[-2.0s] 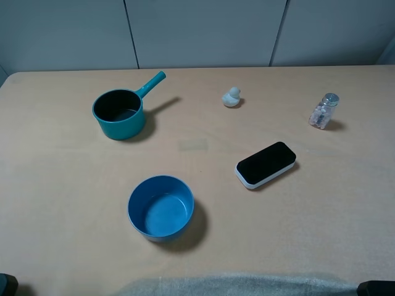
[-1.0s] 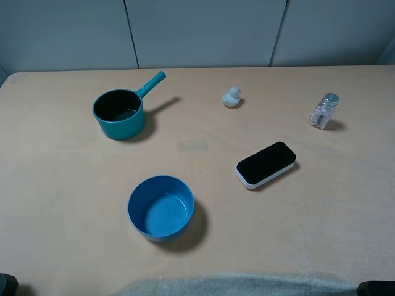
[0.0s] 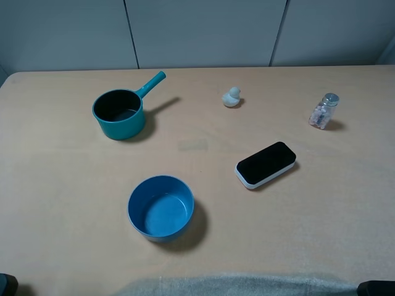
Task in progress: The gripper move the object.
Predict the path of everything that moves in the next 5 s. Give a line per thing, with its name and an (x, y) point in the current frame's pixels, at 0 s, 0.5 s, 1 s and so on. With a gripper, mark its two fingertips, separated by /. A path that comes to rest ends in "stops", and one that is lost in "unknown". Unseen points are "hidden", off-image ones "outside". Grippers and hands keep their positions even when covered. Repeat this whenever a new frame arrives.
black robot gripper: outside outside outside (46, 135)/(49, 126) (71, 149)/(72, 136) (117, 173)/(112, 155) (163, 197)/(152, 174) (164, 203)/(152, 178) (165, 209)/(151, 183) stops

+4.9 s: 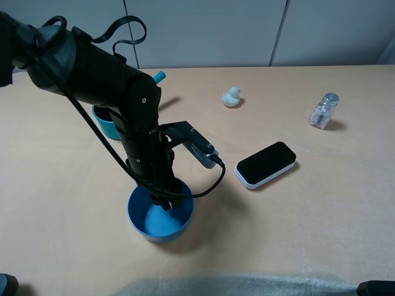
blue bowl: (160, 208) (160, 208) (166, 211) (171, 210) (177, 199) (170, 146) (159, 102) (120, 61) (74, 40) (36, 28) (8, 20)
black robot gripper: (167, 210)/(152, 184) (162, 204)/(154, 189) (159, 199)/(156, 193) (158, 197)/(156, 194) (162, 186)/(159, 183) (153, 135)/(149, 132) (139, 94)/(135, 92) (99, 60)/(95, 58) (53, 45)/(48, 44) (19, 37)/(15, 36) (0, 32)/(0, 31)

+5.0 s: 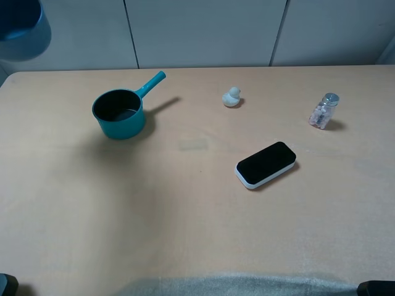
blue bowl: (8, 20) (33, 63) (47, 91) (46, 102) (54, 113) (63, 123) (64, 125) stops
black robot gripper: (0, 32)/(0, 31) (10, 71)/(5, 71) (28, 97)/(24, 97) (28, 109)/(24, 110) (36, 121)/(32, 121) (47, 131)/(43, 131) (49, 132)/(45, 133) (49, 133)/(45, 134) (57, 134)/(34, 137) (61, 134)/(29, 138) (52, 116)/(18, 120)

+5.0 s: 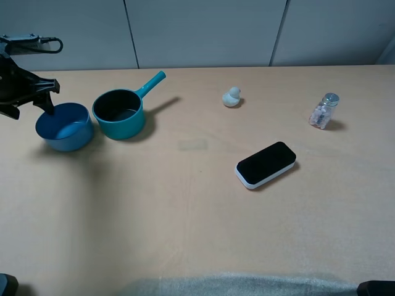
black robot gripper: (51, 113)/(17, 118) (15, 65)/(3, 70) outside outside outside outside outside outside outside outside outside

